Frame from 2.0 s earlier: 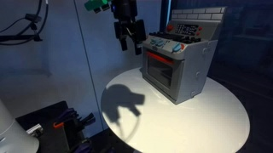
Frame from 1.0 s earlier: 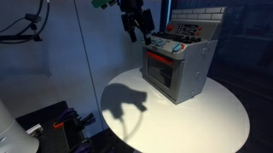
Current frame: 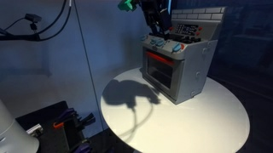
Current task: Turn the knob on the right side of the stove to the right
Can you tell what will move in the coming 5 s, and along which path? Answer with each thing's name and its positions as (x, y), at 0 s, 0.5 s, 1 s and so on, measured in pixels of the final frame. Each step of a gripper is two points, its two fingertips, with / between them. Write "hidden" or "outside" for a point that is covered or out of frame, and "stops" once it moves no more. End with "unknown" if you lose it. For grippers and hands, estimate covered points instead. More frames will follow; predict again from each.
gripper: (167, 40)/(157, 36) (174, 43)/(164, 38) (175, 42)/(165, 37) (178, 45)/(168, 39) (178, 48)/(169, 42) (180, 48)/(171, 42) (179, 48)/(173, 44) (179, 48)/(174, 45) (179, 48)/(175, 45) stops

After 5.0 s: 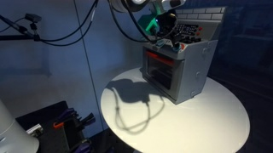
gripper: (177, 47)/(176, 46) (177, 47)/(176, 46) (176, 47)/(176, 45) (176, 47)/(176, 45) (176, 47)/(176, 45) (176, 47)/(176, 45) (173, 45)/(173, 34) (165, 45)/(165, 32) (155, 45)/(154, 35) (141, 43)/(141, 36) (134, 35)/(134, 33)

